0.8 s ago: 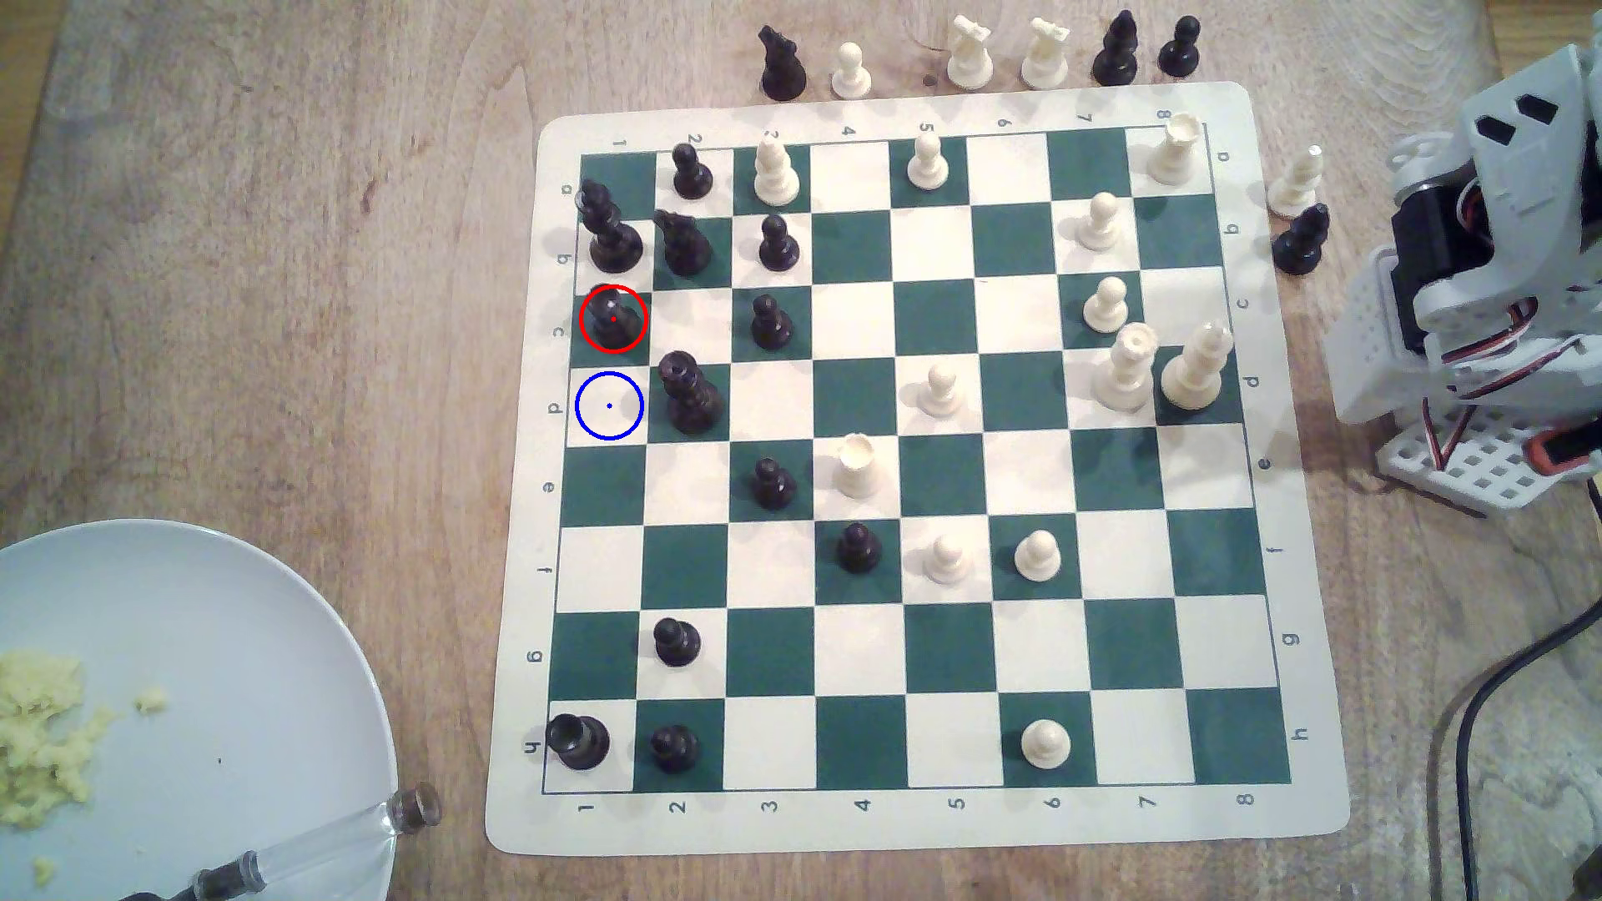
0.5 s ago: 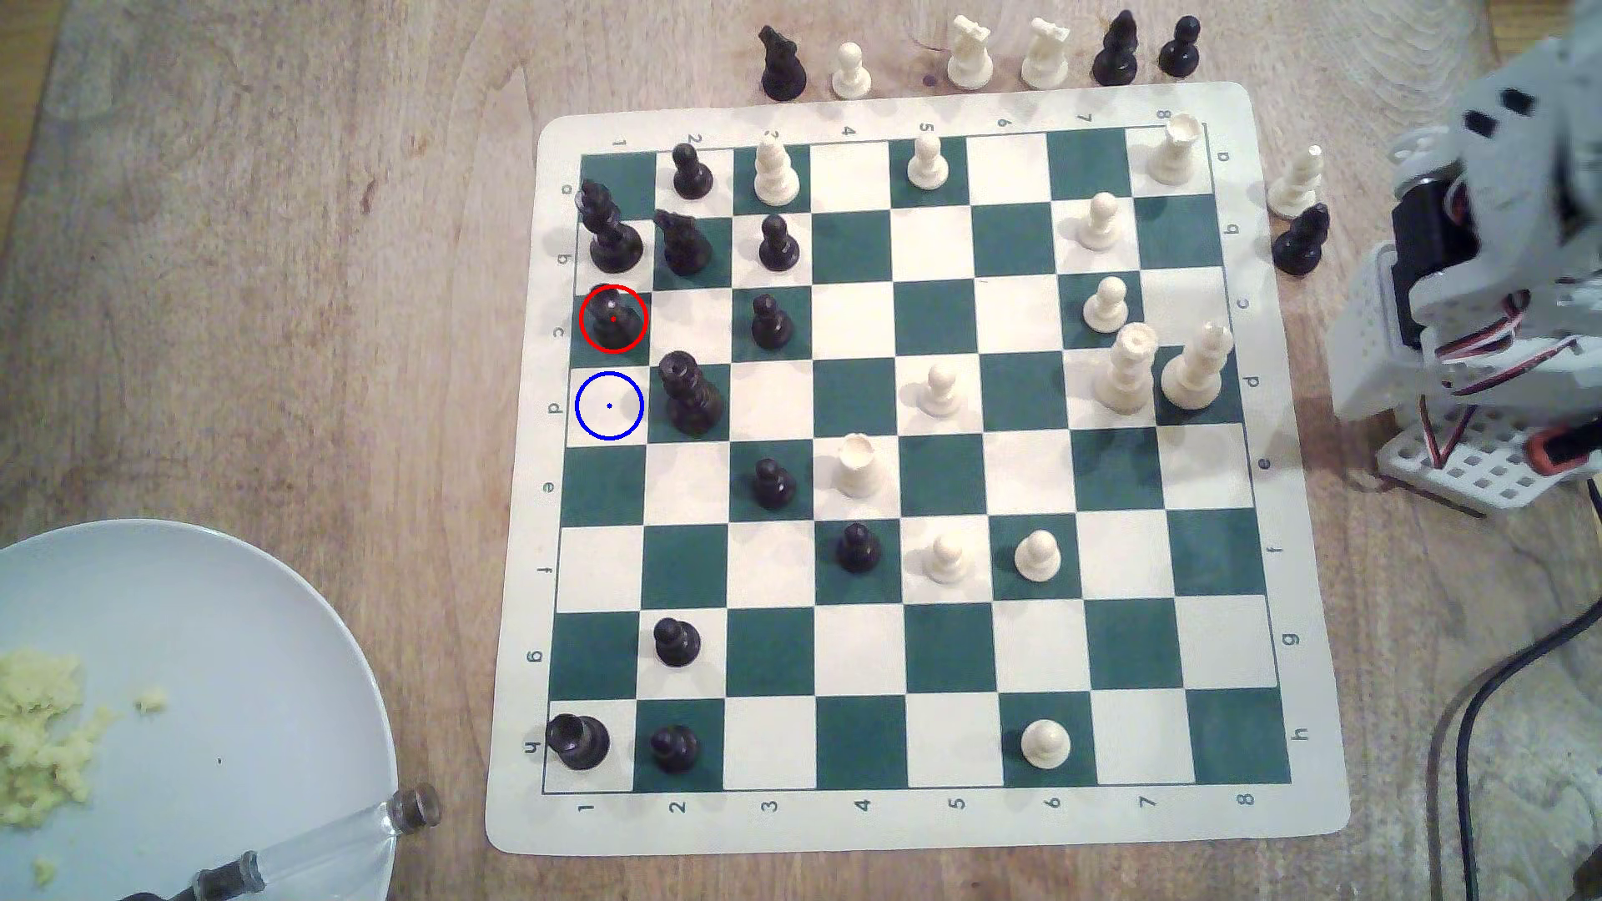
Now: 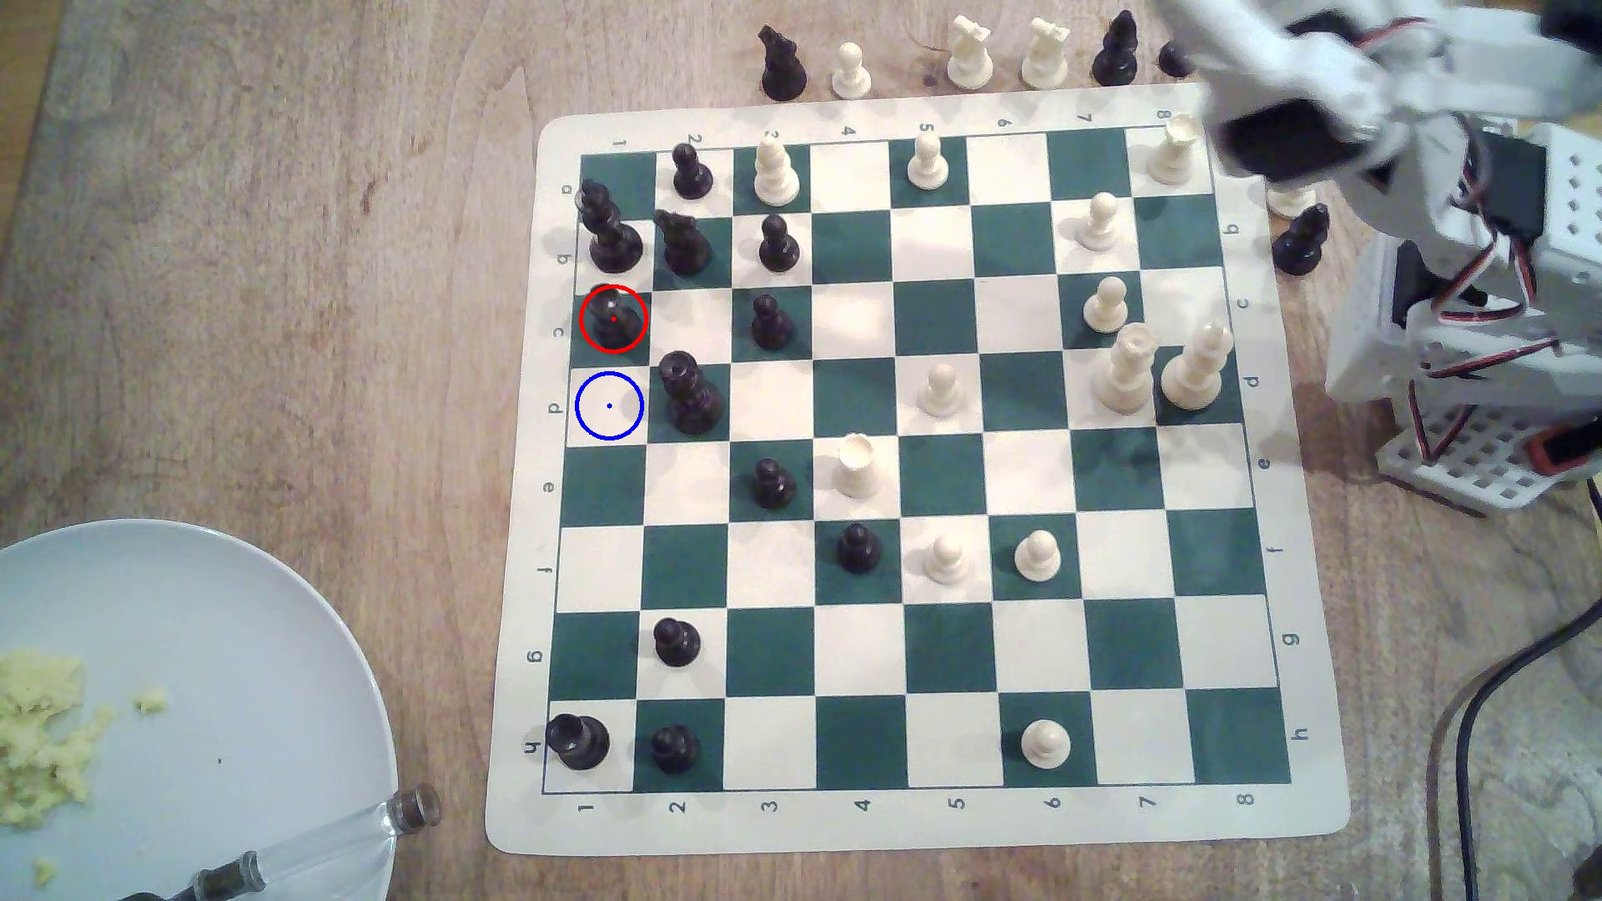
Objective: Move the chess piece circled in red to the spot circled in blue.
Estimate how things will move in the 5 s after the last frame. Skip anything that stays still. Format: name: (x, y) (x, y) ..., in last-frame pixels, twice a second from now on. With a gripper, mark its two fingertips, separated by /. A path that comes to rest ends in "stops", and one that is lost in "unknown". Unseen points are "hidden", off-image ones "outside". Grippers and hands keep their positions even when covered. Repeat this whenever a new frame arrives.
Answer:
gripper: outside (810, 144)/(810, 143) (716, 223)/(716, 223) (617, 279)/(618, 276) (570, 327)/(576, 302) (582, 316)/(590, 289) (588, 300)/(596, 273) (585, 312)/(594, 281) (579, 309)/(589, 276) (593, 327)/(602, 295) (587, 329)/(595, 301)

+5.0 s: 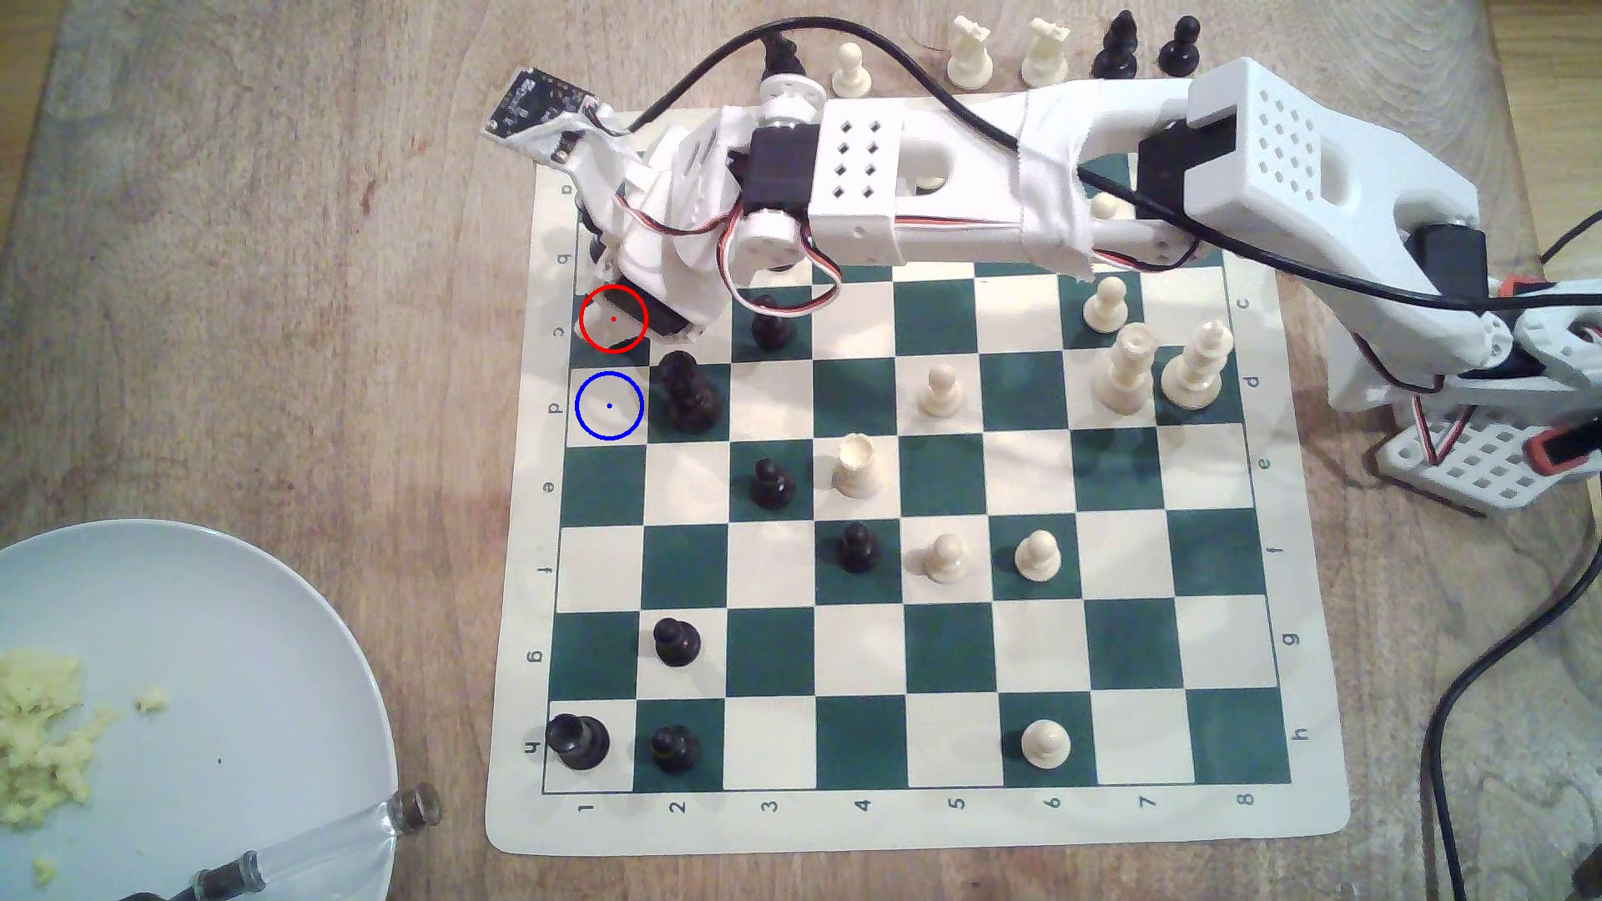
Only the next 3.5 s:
black chess piece: (613, 315) (613, 315) (588, 288) (583, 343) (579, 364) (584, 373) (593, 383) (603, 393)
gripper: (587, 329)/(595, 301) (588, 328)/(593, 311) (566, 311)/(570, 293) (553, 369)/(556, 350) (556, 396)/(559, 376) (566, 401)/(568, 381) (566, 409)/(568, 390) (584, 419)/(586, 400)

